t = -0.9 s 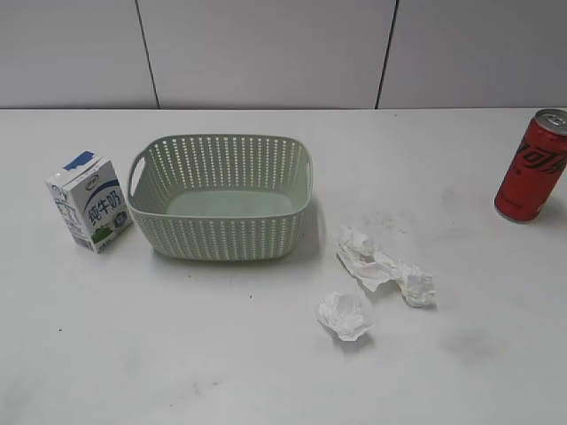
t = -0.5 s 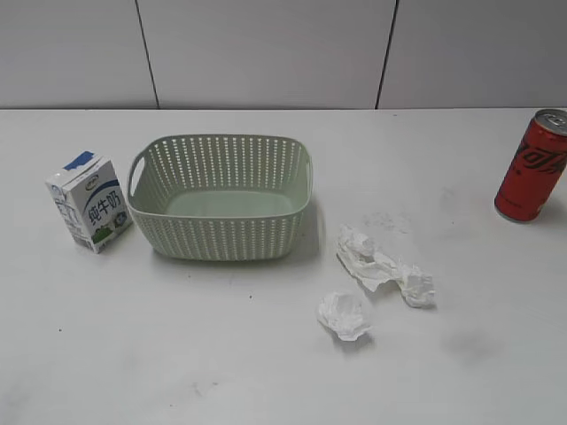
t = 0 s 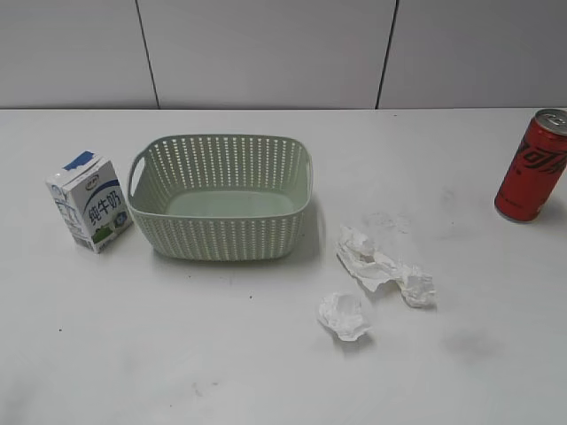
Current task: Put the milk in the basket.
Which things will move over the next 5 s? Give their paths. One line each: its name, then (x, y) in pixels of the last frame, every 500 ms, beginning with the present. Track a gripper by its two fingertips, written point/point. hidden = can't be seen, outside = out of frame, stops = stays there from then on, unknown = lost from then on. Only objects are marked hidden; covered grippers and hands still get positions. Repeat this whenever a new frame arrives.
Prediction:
white and blue milk carton: (90, 202) (90, 202) (90, 202) (90, 202) (108, 126) (158, 63) (193, 150) (188, 187) stops
robot's left gripper: outside outside (16, 146)/(63, 165) (57, 186)/(94, 203) (56, 151)/(76, 161) (148, 23)/(169, 38) (184, 135)/(202, 150) (185, 147)/(212, 169) outside/(152, 2) outside outside

